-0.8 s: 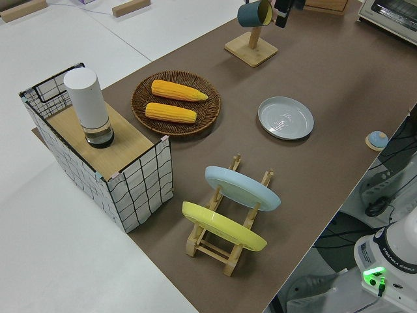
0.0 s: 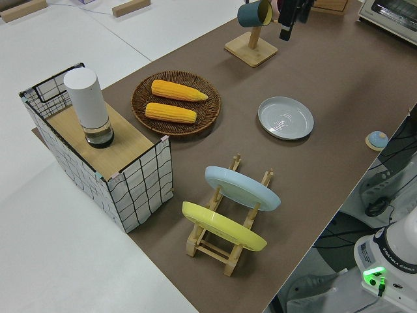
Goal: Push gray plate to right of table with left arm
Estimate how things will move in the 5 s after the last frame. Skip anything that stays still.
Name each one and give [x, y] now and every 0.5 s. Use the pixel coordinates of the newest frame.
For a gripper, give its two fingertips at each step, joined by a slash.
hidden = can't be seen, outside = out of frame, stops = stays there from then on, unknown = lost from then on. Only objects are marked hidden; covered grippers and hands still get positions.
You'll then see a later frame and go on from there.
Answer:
gray plate: [286, 118] [286, 118] [286, 118] [286, 117] [287, 117] [288, 116] [290, 114] [294, 110] [310, 97] [326, 84] [334, 76]
black robot gripper: [284, 39]/[302, 22] [283, 79]/[300, 61] [282, 119]/[298, 100] [280, 128]/[292, 114] [277, 133]/[285, 123] [276, 136]/[281, 131] [279, 132]/[283, 128] [285, 126]/[288, 123] [303, 113]/[306, 110] [322, 100]/[325, 97] [331, 93]/[334, 90]

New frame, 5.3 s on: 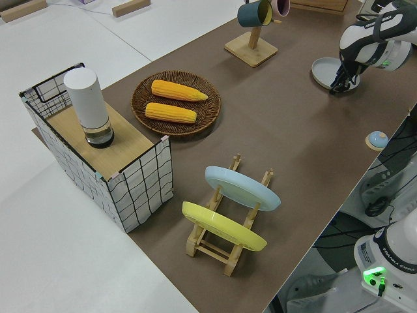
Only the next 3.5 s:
black robot gripper: [332, 93]/[335, 89] [328, 92]/[339, 81] [320, 87]/[335, 72] [306, 75]/[321, 60] [291, 62]/[306, 47] [285, 51]/[301, 36] [286, 41]/[301, 24] [286, 31]/[302, 13]

